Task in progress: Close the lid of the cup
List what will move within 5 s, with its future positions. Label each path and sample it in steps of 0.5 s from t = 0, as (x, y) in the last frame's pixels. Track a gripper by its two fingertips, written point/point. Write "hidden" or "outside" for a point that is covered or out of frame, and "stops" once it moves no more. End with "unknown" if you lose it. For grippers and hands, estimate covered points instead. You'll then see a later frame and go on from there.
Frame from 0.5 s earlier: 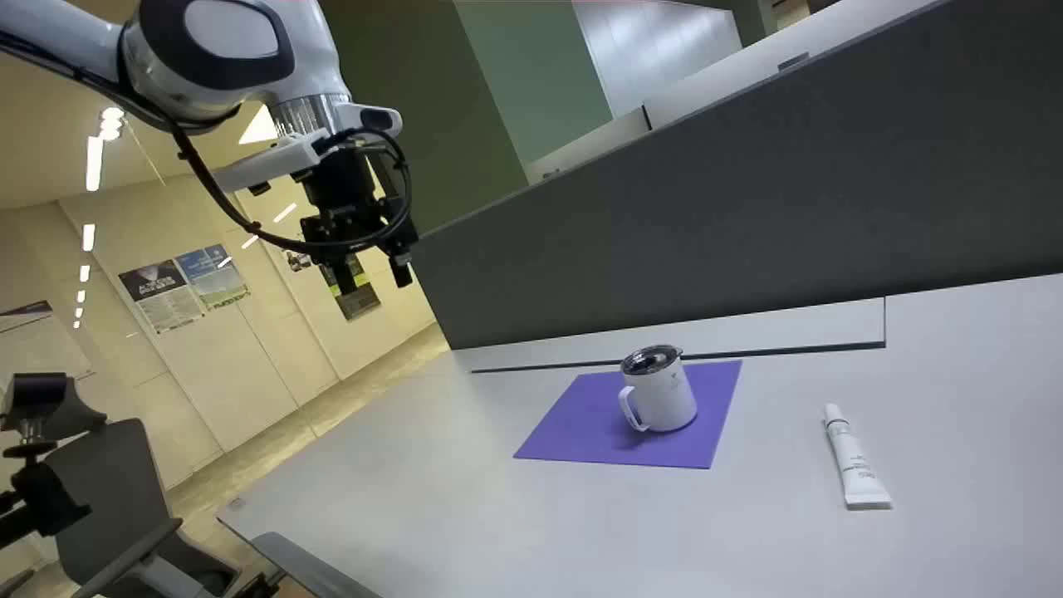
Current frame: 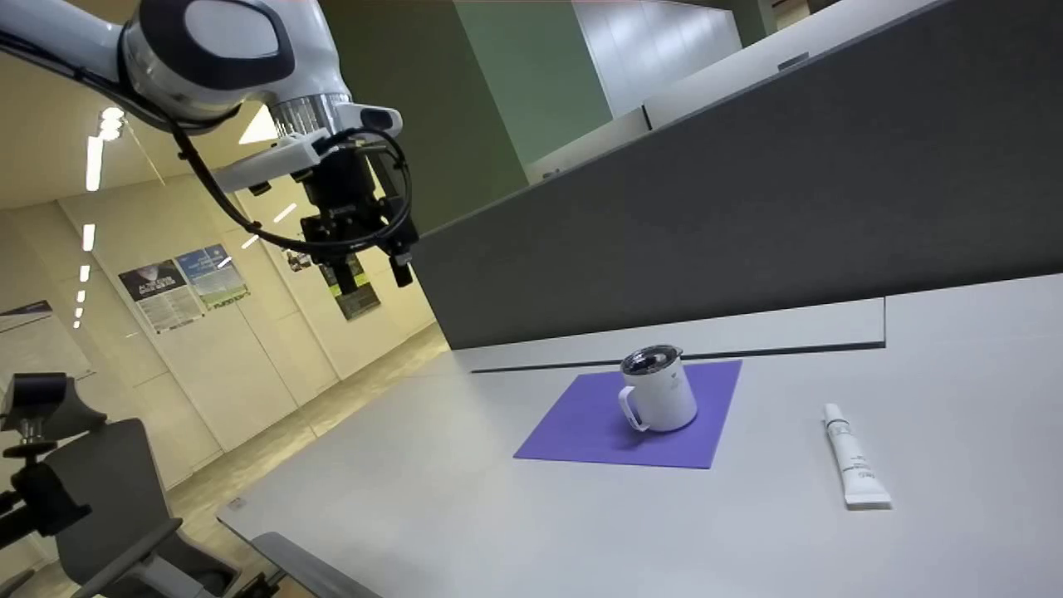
gripper: (406, 283)/(354, 292) (406, 283)/(354, 292) (485, 240)/(444, 260) (576, 223)/(561, 232) (609, 224)/(608, 225) (608, 224)/(607, 225) (620, 241)/(619, 241) (636, 292)/(635, 292) (642, 324)/(642, 324) (648, 343)/(648, 343) (655, 349)/(655, 349)

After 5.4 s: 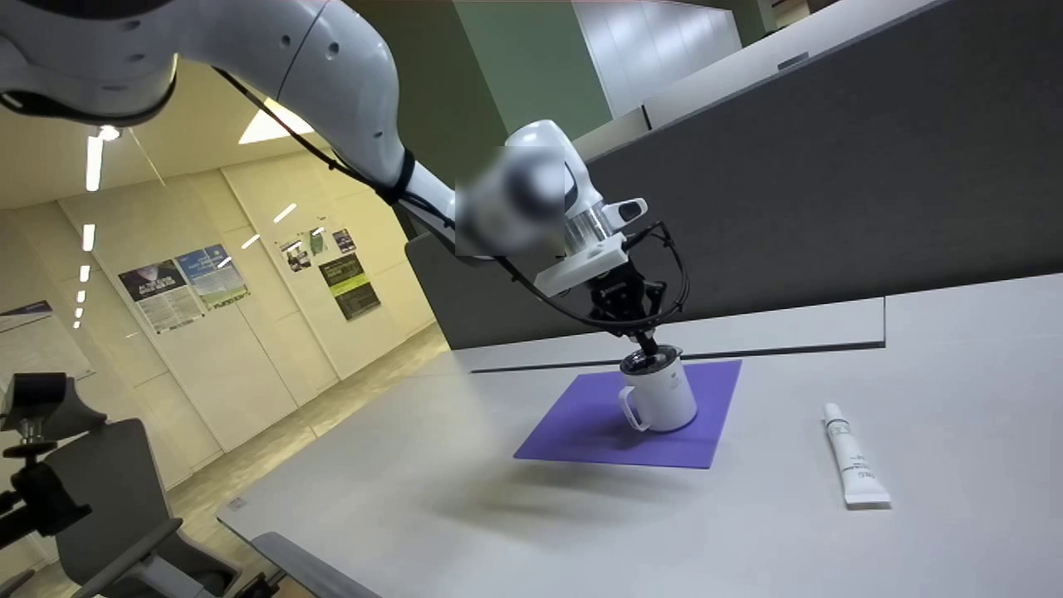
gripper: (654, 351)/(654, 351) (649, 356)/(649, 356) (645, 360)/(644, 360) (640, 362)/(639, 362) (657, 347)/(657, 348) (656, 358)/(656, 358) (648, 361)/(647, 361) (648, 358)/(648, 358) (650, 311)/(642, 313) (653, 282)/(615, 291) (657, 277)/(602, 291)

